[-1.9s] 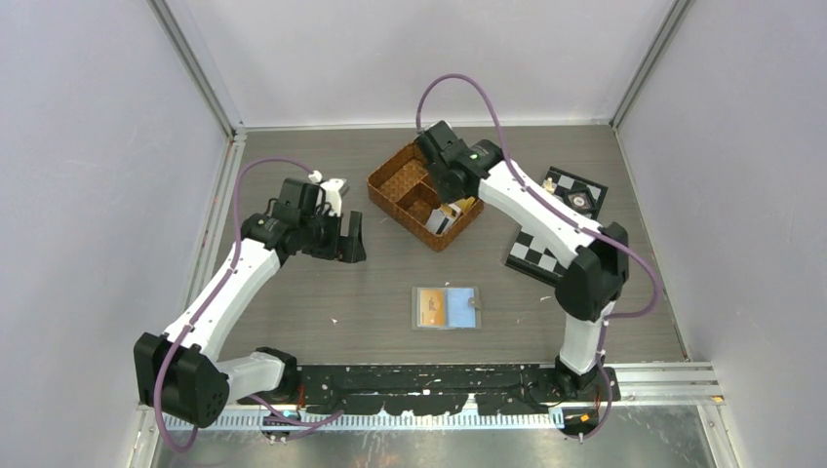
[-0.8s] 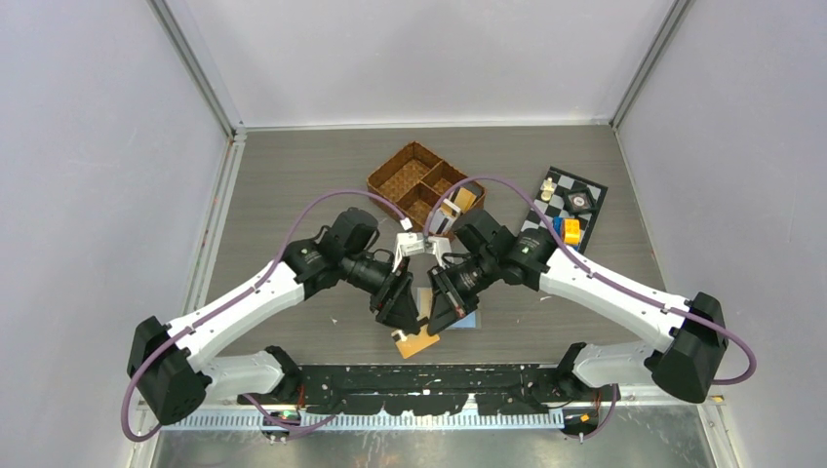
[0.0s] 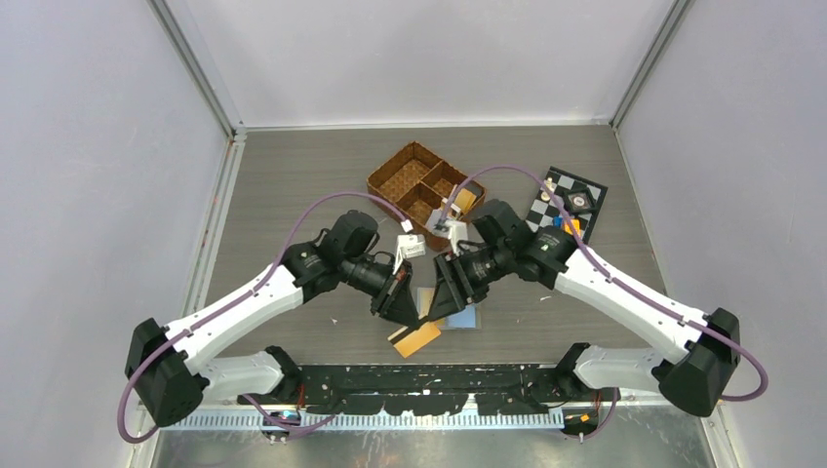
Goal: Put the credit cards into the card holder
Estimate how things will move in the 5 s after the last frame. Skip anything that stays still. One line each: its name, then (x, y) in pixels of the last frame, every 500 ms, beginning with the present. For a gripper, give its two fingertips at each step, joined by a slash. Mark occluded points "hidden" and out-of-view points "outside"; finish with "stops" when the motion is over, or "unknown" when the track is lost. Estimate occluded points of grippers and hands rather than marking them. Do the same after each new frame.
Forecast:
orange card with black stripe: (415, 337) (424, 327) (433, 316) (441, 308) (444, 310) (446, 312) (448, 312) (450, 309) stops
robot's left gripper: (421, 324)/(421, 325) (431, 305)/(431, 305) (439, 300)/(440, 300) (439, 298)/(439, 298) (444, 299)/(445, 299) (446, 303)/(447, 303) (447, 302)/(448, 302) (449, 295)/(449, 295) (450, 294)/(451, 293) (456, 299)/(456, 299) (457, 301)/(457, 301)
robot's right gripper: (430, 316)/(443, 309) (471, 293)/(497, 294) (468, 295)/(491, 298) (478, 300)/(490, 301) stops

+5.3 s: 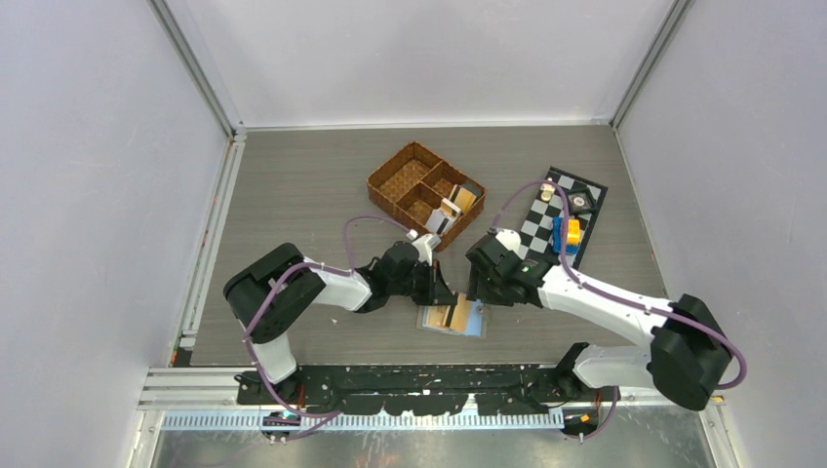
robot's left gripper: (455, 301)/(456, 301) (456, 302)/(457, 302) (444, 303)/(453, 305) (434, 307)/(450, 311) (436, 314)/(451, 317) (443, 316)/(458, 318) (448, 317)/(463, 319) (422, 307)/(442, 311) (404, 314)/(421, 317) (408, 316)/(419, 318) (413, 315)/(417, 315)
robot's right gripper: (470, 295)/(490, 298) (471, 309)/(490, 311) (488, 311)/(490, 311) (489, 310)/(489, 310) (488, 311)/(489, 311) (488, 311)/(489, 311) (489, 312)/(490, 312) (475, 304)/(486, 305) (465, 314)/(472, 315) (467, 317)/(474, 318) (460, 316)/(466, 317)

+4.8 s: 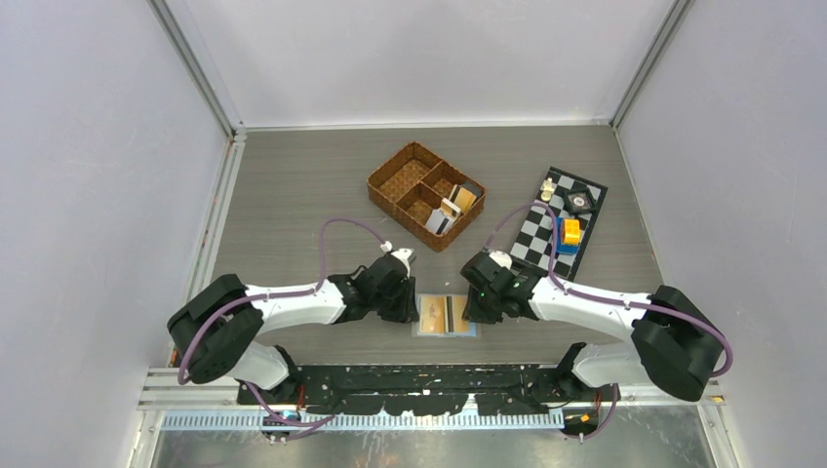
orange card with black stripe: (457, 314) (455, 313) (455, 314) (462, 317) (463, 315) (463, 315) (458, 314) (454, 313) (451, 313) (453, 312) (440, 312)
robot's right gripper: (464, 317)/(471, 318) (458, 314)/(465, 316) (456, 315)/(462, 318) (447, 311)/(453, 314) (465, 307)/(475, 311) (470, 314)/(479, 317) (470, 316)/(476, 318) (461, 313)/(467, 316) (455, 315)/(461, 319) (455, 310)/(461, 314) (442, 309)/(448, 312)

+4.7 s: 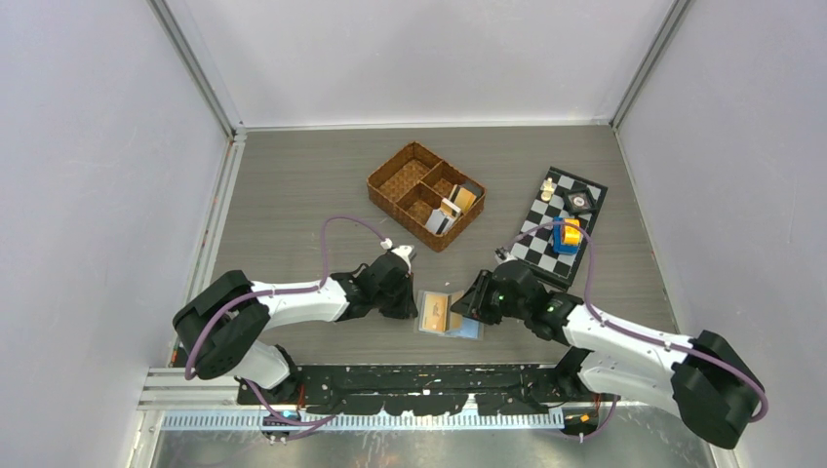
orange card with black stripe: (454, 312) (429, 313) stops
orange credit card: (464, 198) (464, 198) hidden hidden hidden hidden hidden hidden hidden (460, 206) (448, 211)
robot's left gripper: (415, 313)/(416, 313) (405, 312)/(408, 312) (380, 307)/(390, 307) (349, 266)/(383, 267) (327, 258)/(363, 264) (326, 258)/(362, 264) (326, 258)/(362, 264) (327, 259)/(363, 265) (328, 260)/(364, 266) stops
robot's right gripper: (452, 309)/(458, 311) (429, 310)/(438, 312) (417, 295)/(432, 296) (454, 225)/(483, 223) (446, 216)/(470, 207) (458, 211)/(474, 202) (463, 208)/(474, 202) (463, 208)/(469, 204) (462, 205)/(466, 202) (460, 201)/(460, 201) (452, 192)/(452, 192)

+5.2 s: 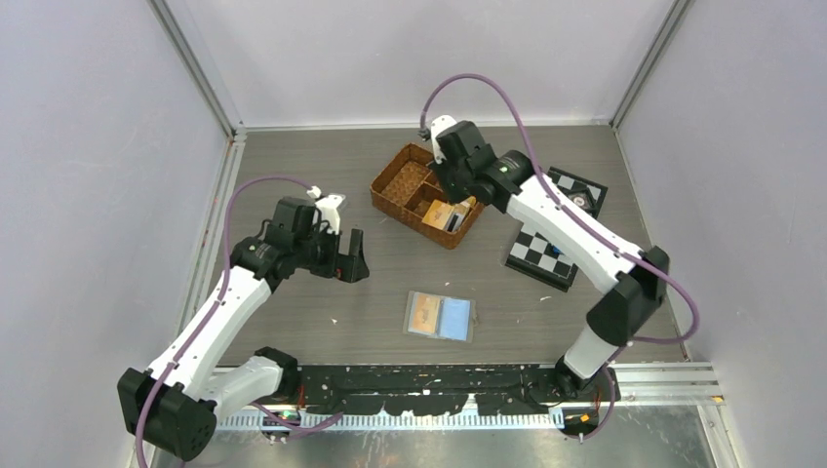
orange credit card: (438, 215) (437, 216) (437, 216) (437, 216) (437, 216) (435, 211) (442, 202) (446, 247) (450, 292) (450, 308) (450, 309)
robot's left gripper: (335, 264)/(368, 272) (338, 264)/(370, 272) (337, 264)/(370, 272) (337, 264)/(370, 272) (337, 264)/(370, 272) (337, 264)/(370, 272) (339, 265)/(370, 271) (373, 300)/(398, 299) (385, 304)/(407, 303) (387, 305)/(408, 303) (390, 308)/(407, 307)
robot's right gripper: (450, 188)/(450, 188) (438, 220)/(453, 213) (447, 206)/(463, 211) (441, 205)/(456, 215) (440, 211)/(454, 221) (443, 208)/(443, 209) (453, 186)/(453, 186) (453, 265)/(454, 265) (453, 293)/(453, 293) stops

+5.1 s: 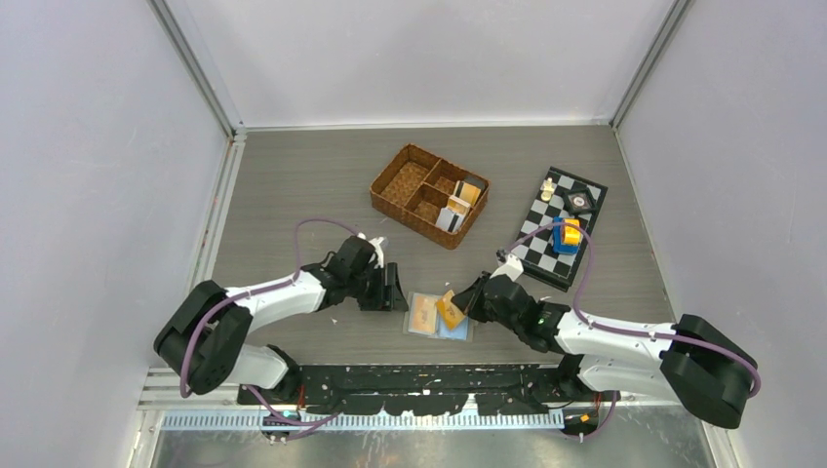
robot's right gripper: (454, 299)/(454, 299) (449, 303)/(449, 303) (446, 302)/(447, 302) (443, 303)/(443, 304) (444, 304)/(447, 305) (444, 304)/(444, 304) (446, 302)/(446, 302) (445, 304)/(456, 304) (446, 311)/(457, 311) stops

